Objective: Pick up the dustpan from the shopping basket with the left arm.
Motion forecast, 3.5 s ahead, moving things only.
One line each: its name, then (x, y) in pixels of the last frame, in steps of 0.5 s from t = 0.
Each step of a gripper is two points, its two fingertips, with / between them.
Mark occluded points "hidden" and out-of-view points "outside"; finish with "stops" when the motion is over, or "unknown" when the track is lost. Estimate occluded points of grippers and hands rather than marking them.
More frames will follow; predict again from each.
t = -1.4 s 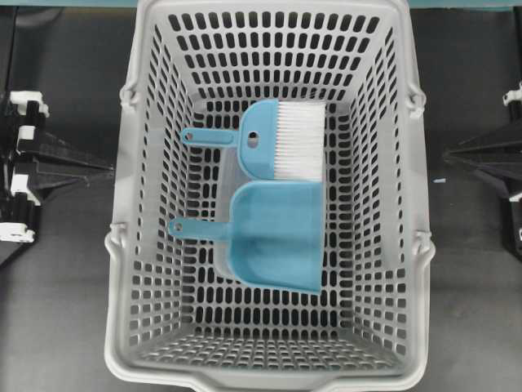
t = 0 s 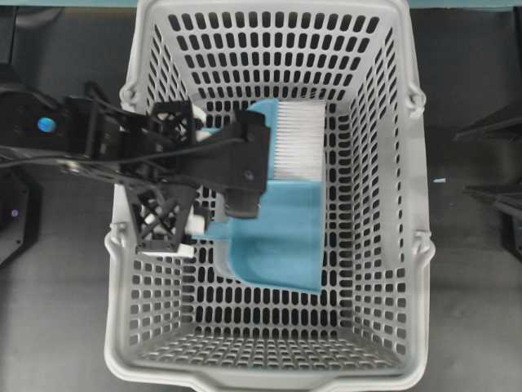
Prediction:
blue dustpan: (266, 235) (266, 235) (263, 232) (283, 226) (283, 203) (279, 196) stops
robot's left gripper: (228, 181)/(224, 220) (232, 191)/(225, 249) (227, 211)/(223, 238) (246, 208)/(242, 233) (233, 180)/(229, 209) (231, 174)/(227, 204) stops

